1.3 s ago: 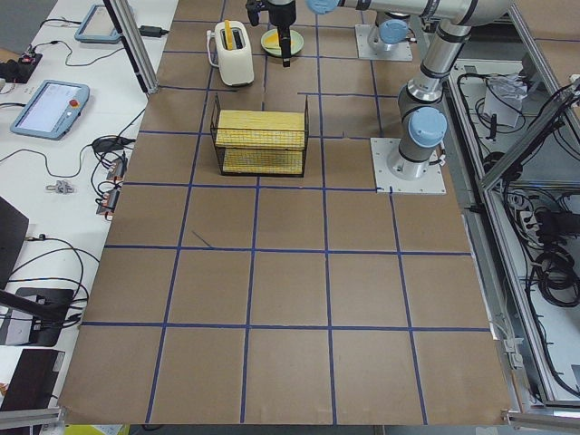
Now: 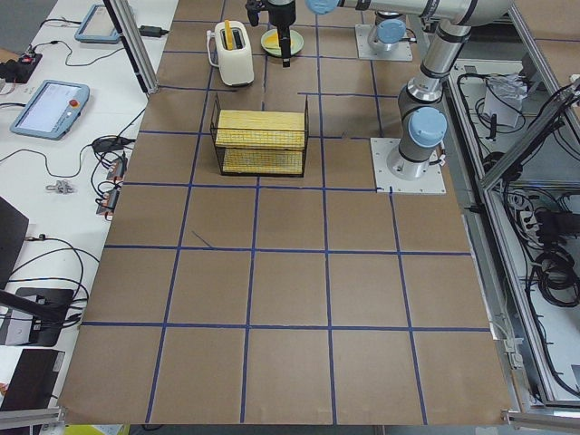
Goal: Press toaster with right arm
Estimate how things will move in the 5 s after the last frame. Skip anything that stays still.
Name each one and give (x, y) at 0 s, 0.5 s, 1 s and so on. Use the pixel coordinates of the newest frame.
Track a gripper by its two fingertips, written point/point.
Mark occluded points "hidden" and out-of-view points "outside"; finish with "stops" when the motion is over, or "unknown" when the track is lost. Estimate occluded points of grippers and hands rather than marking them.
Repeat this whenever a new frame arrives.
left gripper: outside outside outside outside (226, 17)/(226, 15) (225, 22)/(225, 20) (225, 26)/(225, 24) (225, 30)/(225, 28) (226, 32)/(226, 30) (226, 32)/(226, 30) outside

